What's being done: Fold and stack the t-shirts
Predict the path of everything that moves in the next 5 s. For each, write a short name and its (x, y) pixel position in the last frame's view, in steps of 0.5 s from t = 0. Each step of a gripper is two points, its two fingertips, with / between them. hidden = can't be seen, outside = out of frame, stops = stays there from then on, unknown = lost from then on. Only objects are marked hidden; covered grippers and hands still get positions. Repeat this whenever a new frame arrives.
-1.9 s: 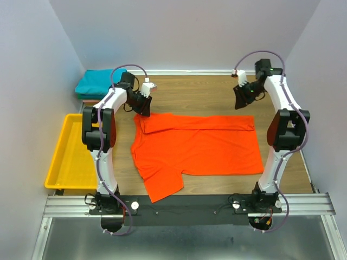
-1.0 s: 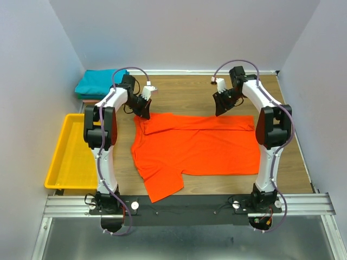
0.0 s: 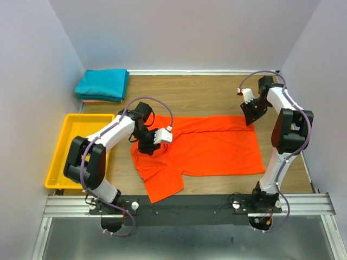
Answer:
orange t-shirt: (193, 149) (193, 149) (192, 149) (192, 149) (192, 149) (192, 149) (192, 149) (192, 149) (192, 148) (191, 145) (192, 133)
robot's left gripper: (153, 147)/(152, 154) (164, 129)/(166, 135) (173, 142)/(173, 142) (177, 146)/(177, 150) (185, 122)/(187, 127) (191, 123)/(192, 127) (185, 129)/(188, 135) (146, 102)/(151, 107) (140, 111)/(144, 115) (137, 110)/(137, 110) (136, 94)/(140, 97)
robot's right gripper: (247, 125)/(250, 123) (247, 126)/(250, 124) (251, 123)/(251, 123) (247, 119)/(250, 117) (246, 131)/(249, 130) (248, 129)/(250, 127) (243, 121)/(246, 119) (242, 118)/(246, 117) (244, 120)/(248, 119) (246, 119)/(250, 117) (246, 107)/(254, 104)

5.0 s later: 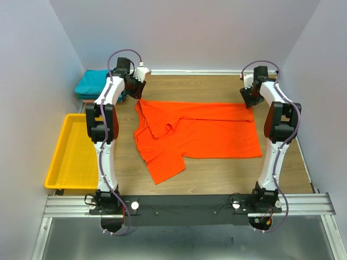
orange t-shirt: (192, 133) (192, 133) (194, 128) (195, 122) (195, 122) (195, 122) (195, 122) (195, 122) (195, 125) (197, 122) (199, 119)
robot's left gripper: (137, 95)/(140, 98) (146, 106)/(149, 109) (146, 109)/(150, 111) (145, 94)/(152, 100) (145, 124)/(148, 133) (149, 137)/(151, 146) (150, 140)/(151, 149) (154, 147)/(155, 154) (151, 152)/(151, 152) (148, 142)/(148, 142) (151, 123)/(151, 123)
robot's right gripper: (247, 108)/(253, 105) (243, 111)/(247, 109) (242, 112)/(246, 110) (241, 106)/(252, 101) (248, 138)/(253, 131) (252, 145)/(254, 140) (254, 146)/(255, 143) (256, 143)/(256, 143) (258, 144)/(258, 144) (261, 142)/(261, 142) (259, 128)/(259, 128)

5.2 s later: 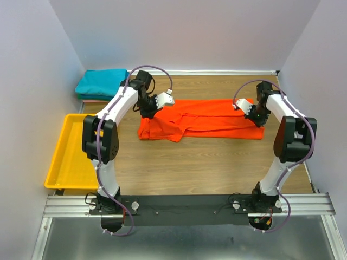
robot's left gripper: (152, 118)/(152, 118) (154, 115)/(154, 115) (152, 114)/(152, 114) (143, 110)/(145, 115) (141, 128)/(144, 132) (141, 135)/(141, 135) (138, 135)/(140, 138) (145, 136)/(147, 140) (151, 141)/(155, 144) (150, 141)/(155, 143) (148, 139)/(153, 141)
robot's right gripper: (258, 127)/(258, 127) (256, 122)/(256, 122) (255, 121)/(255, 121) (256, 122)/(261, 117) (255, 128)/(261, 126) (259, 134)/(259, 134) (259, 139)/(264, 137) (228, 128)/(233, 126) (187, 141)/(192, 140) (178, 148)/(183, 146) (176, 145)/(178, 145)

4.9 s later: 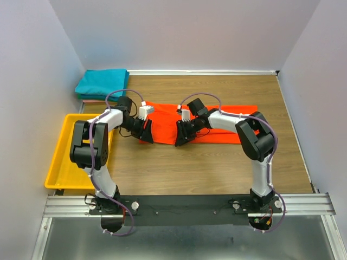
robot's left gripper: (149, 140)/(153, 142) (148, 140)/(152, 142) (150, 140)/(153, 141) (149, 138)/(153, 140) (151, 138)/(155, 140) (152, 141)/(156, 143) (152, 142)/(156, 144) (153, 138)/(157, 141) (151, 133)/(155, 136) stops
robot's right gripper: (175, 145)/(178, 145) (178, 145)/(178, 145) (178, 144)/(178, 144) (175, 144)/(181, 143) (177, 145)/(179, 145) (177, 141)/(177, 141) (177, 137)/(179, 137) (173, 138)/(176, 136) (176, 144)/(178, 141) (174, 145)/(177, 141) (173, 147)/(176, 143)

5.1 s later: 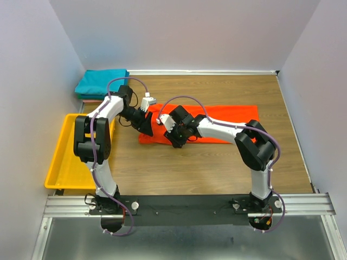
robot's left gripper: (149, 132)/(153, 135) (149, 132)/(152, 135) (148, 131)/(151, 134) (146, 130)/(150, 133) (147, 127)/(150, 130) (149, 130)/(153, 132) (155, 138)/(159, 139) (159, 137)/(161, 137) (161, 131)/(161, 131) (152, 118)/(156, 124) (152, 123)/(151, 130)
robot's right gripper: (174, 147)/(176, 142) (176, 147)/(178, 142) (177, 141)/(177, 141) (175, 138)/(175, 138) (176, 121)/(176, 121) (176, 123)/(176, 123) (176, 122)/(176, 122) (175, 121)/(175, 121) (176, 121)/(176, 121) (177, 121)/(177, 121) (179, 123)/(179, 123)

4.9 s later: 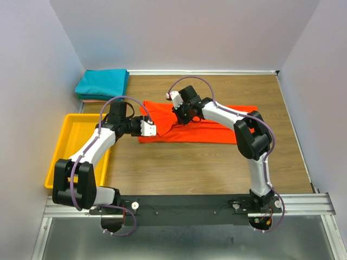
robot's left gripper: (150, 122)/(150, 130) (161, 132)/(159, 136) (161, 134)/(159, 137) (161, 135)/(159, 138) (161, 132)/(160, 134) (162, 131)/(162, 131) (159, 109)/(159, 109) (159, 105)/(159, 105) (160, 104)/(160, 104) (160, 104)/(160, 104) (159, 114)/(159, 114)
robot's right gripper: (178, 123)/(178, 123) (178, 125)/(178, 125) (178, 125)/(178, 125) (178, 126)/(178, 126) (178, 126)/(178, 126) (179, 126)/(179, 126) (179, 121)/(179, 121) (180, 117)/(180, 117) (182, 115)/(182, 115) stops

